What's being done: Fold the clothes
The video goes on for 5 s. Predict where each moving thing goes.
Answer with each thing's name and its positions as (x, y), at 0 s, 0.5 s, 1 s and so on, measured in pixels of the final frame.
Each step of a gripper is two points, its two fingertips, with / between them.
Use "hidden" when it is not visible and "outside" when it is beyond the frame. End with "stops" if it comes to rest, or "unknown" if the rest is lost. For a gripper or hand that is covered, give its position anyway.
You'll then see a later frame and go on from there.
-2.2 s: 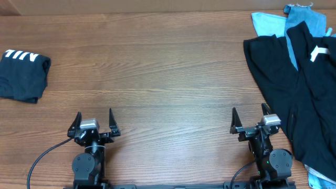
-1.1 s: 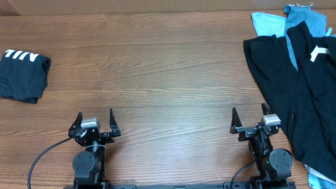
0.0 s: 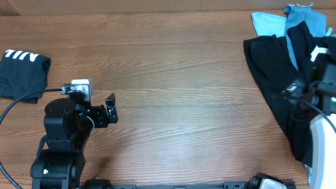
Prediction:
black shorts: (295, 96) (295, 96) (294, 93) (226, 79) (220, 84) (216, 87) (216, 87) (216, 88) (216, 88) (194, 86) (166, 83)
robot's left gripper: (82, 97)/(113, 96) (82, 96)/(113, 95) (82, 96)/(113, 94) (82, 93)/(113, 92) (83, 93)/(114, 92) (162, 109)/(184, 115) (181, 137)/(188, 135) (167, 137)/(184, 130) (183, 134)/(183, 134) (72, 76)/(80, 64) (127, 114)/(147, 103)
robot's right gripper: (292, 93)/(317, 113) (330, 126)/outside (309, 96)/(309, 96) (170, 84)/(177, 80) (221, 61)/(240, 61) (269, 102)/(280, 108) (271, 104)/(282, 110) (271, 104)/(282, 110) (271, 105)/(282, 111) (269, 103)/(280, 110) (265, 100)/(275, 107)

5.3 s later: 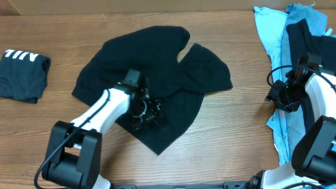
black shorts: (151, 81) (153, 81) (155, 80) (144, 70) (142, 69) (142, 69) (141, 70) (138, 71) (135, 72) stops
robot's left gripper: (146, 125)/(163, 115) (140, 108)/(149, 104) (95, 102)/(95, 102) (84, 63)/(88, 59) (110, 70)/(117, 68) (108, 133)/(128, 123) (112, 140)/(127, 128) (110, 132)/(110, 132) (103, 141)/(112, 122) (104, 132)/(104, 132) (99, 129)/(99, 129)
robot's right gripper: (265, 100)/(275, 106) (265, 100)/(276, 106) (265, 100)/(276, 106) (259, 97)/(270, 104) (240, 92)/(254, 98) (219, 92)/(232, 94) (209, 97)/(221, 99) (209, 97)/(221, 99) (210, 99)/(221, 101) (210, 101)/(222, 102) (204, 102)/(215, 103)

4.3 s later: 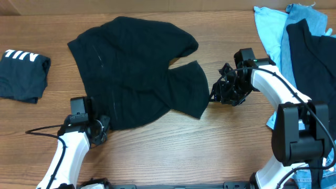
black shorts: (135, 72) (135, 73) (134, 74) (134, 74) (128, 76) (124, 77) (135, 81) (139, 86) (134, 88) (141, 90) (147, 90)
robot's left gripper: (105, 126)/(105, 126) (98, 140)/(105, 126) (100, 142)/(110, 124) (101, 125)/(102, 125) (77, 111)/(77, 111) (72, 115)/(72, 115) (73, 118)/(73, 118) (67, 124)/(67, 124) (66, 128)/(69, 124) (78, 149)/(91, 130) (109, 136)/(110, 136)
robot's right gripper: (210, 101)/(222, 102) (206, 101)/(218, 103) (197, 102)/(209, 102) (198, 104)/(210, 105) (196, 96)/(207, 97) (186, 107)/(198, 109) (191, 102)/(191, 102) (222, 91)/(232, 95) (187, 126)/(196, 127) (223, 119)/(223, 119) (223, 119)/(223, 119)

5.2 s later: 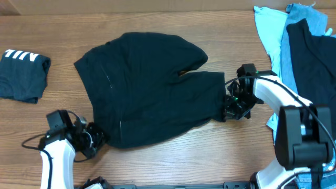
black shorts: (147, 90) (149, 84) (144, 85) (137, 85) (133, 85) (133, 85) (133, 85) (133, 85) (130, 79) stops
robot's left gripper: (110, 138)/(110, 138) (85, 107)/(85, 107) (71, 103)/(71, 103) (76, 95)/(77, 94) (75, 80)/(84, 67) (66, 112)/(80, 100) (105, 82)/(122, 86) (127, 82)/(140, 91) (124, 61)/(125, 61) (98, 101)/(106, 100) (63, 87)/(77, 78)
robot's right gripper: (223, 119)/(223, 119) (240, 93)/(241, 93) (230, 67)/(230, 67) (201, 45)/(202, 45) (205, 61)/(214, 60) (209, 74)/(215, 73) (206, 75)/(216, 74) stops

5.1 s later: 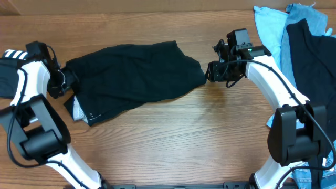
black shorts: (131, 79) (141, 80) (140, 82) (138, 83) (139, 84) (144, 87) (151, 101) (159, 95) (167, 89) (173, 85) (174, 85)
robot's left gripper: (66, 92)/(79, 83) (96, 88)/(97, 87) (89, 88)/(92, 85) (86, 104)/(90, 101) (78, 111)/(89, 103) (113, 118)/(113, 117) (117, 145)/(117, 145) (115, 146)/(122, 139) (118, 101)/(125, 91) (95, 110)/(104, 99) (93, 103)/(106, 90)
robot's right gripper: (207, 77)/(217, 77) (207, 78)/(217, 77) (208, 79)/(218, 79) (208, 80)/(218, 80) (209, 81)/(219, 80) (209, 81)/(220, 81) (201, 66)/(213, 65) (197, 83)/(198, 83) (224, 88)/(224, 88) (227, 68)/(239, 72) (205, 68)/(217, 68)

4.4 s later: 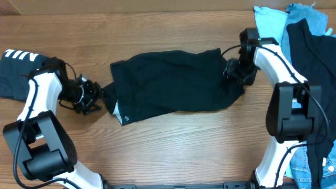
black shorts: (173, 85) (174, 85) (175, 85) (175, 85) (175, 85) (174, 86) (172, 89) (170, 91) (170, 91) (170, 92) (162, 96)
robot's left gripper: (101, 108)/(110, 97) (93, 103)/(106, 89) (107, 95)/(110, 92) (110, 93)/(110, 93) (110, 95)/(110, 95) (107, 91)/(107, 91) (99, 84)/(103, 80) (95, 86)/(100, 82) (111, 94)/(120, 89) (124, 88)/(124, 88) (86, 108)/(88, 106)
robot's right gripper: (226, 77)/(240, 82) (204, 67)/(216, 68) (205, 68)/(217, 68) (155, 77)/(166, 72) (139, 90)/(155, 82) (155, 94)/(155, 94) (153, 106)/(154, 106) (181, 71)/(196, 68) (210, 66)/(226, 67) stops

